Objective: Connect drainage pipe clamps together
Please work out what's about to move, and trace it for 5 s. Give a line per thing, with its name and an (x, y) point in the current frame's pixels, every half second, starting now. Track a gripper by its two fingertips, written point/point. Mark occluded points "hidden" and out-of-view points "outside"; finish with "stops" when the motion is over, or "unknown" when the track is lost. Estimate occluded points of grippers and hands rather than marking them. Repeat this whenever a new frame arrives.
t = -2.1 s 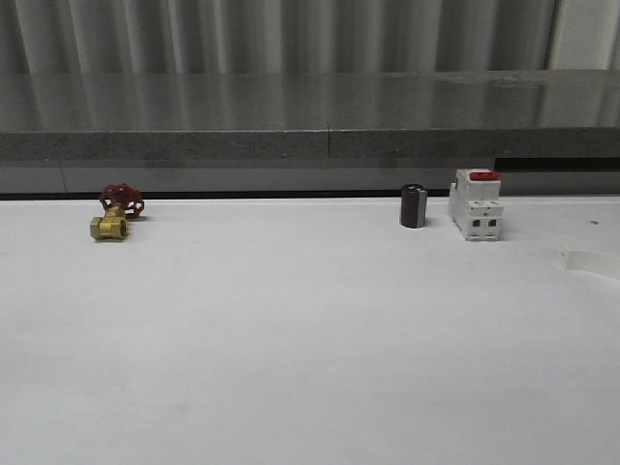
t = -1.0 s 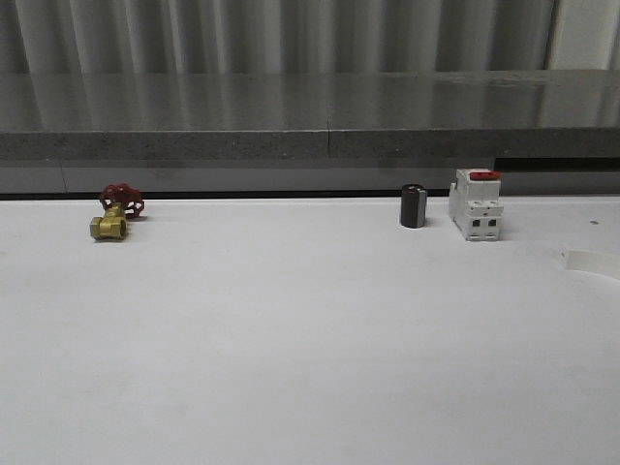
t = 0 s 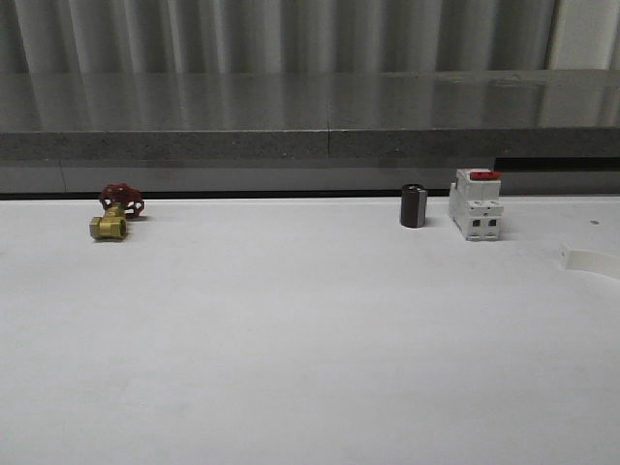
white half-ring pipe clamp: hidden hidden hidden hidden hidden hidden hidden (63, 196) (158, 217) (233, 247) (252, 274)
robot's left gripper: outside outside outside outside outside outside outside outside (145, 238)/(162, 235) (226, 249)/(243, 247) (230, 299)/(248, 298)

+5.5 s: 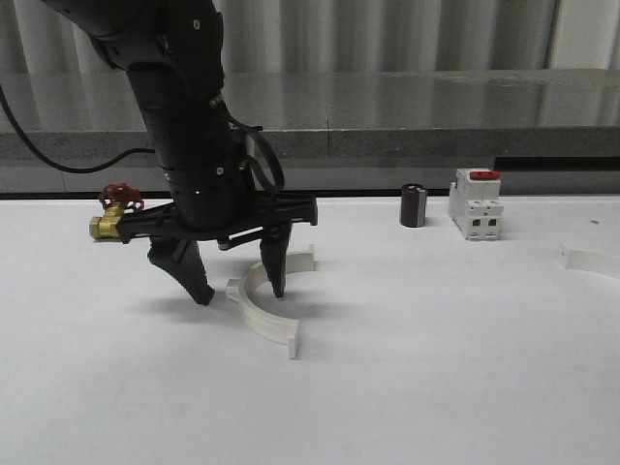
white half-ring pipe clamp: (593, 263) (593, 263) (593, 263) (593, 263) (593, 263) (593, 263) (593, 263) (593, 263) (593, 263) (593, 263) (578, 264)
robot's left gripper: (214, 302)/(271, 298) (176, 184)/(238, 184) outside outside outside stops

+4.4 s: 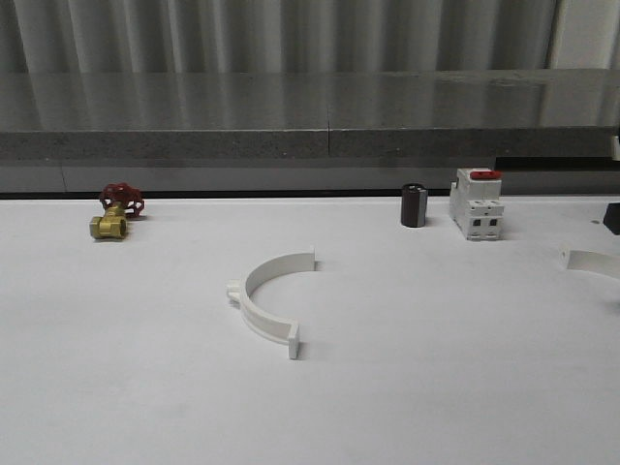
white half-ring pipe clamp: (593, 263) (595, 264) (510, 265) (425, 266) (377, 279) (359, 279) (356, 282) (353, 292) (344, 297) (339, 301) (339, 301)
robot's right gripper: outside outside outside (452, 277)/(477, 282) (399, 287)/(423, 291) (384, 286)/(407, 291) (380, 286)/(403, 291) (378, 303)/(401, 308) (370, 303)/(393, 309) (358, 302)/(397, 313) (347, 256)/(397, 264)

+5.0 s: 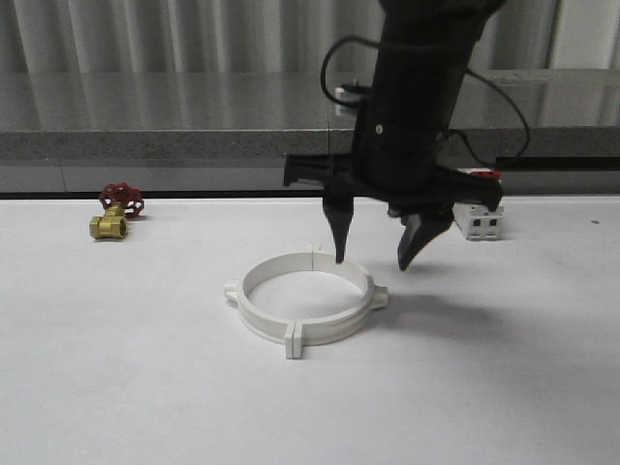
robot's right gripper: (347, 256)/(397, 264) (531, 88)/(597, 93) outside outside outside outside outside outside stops

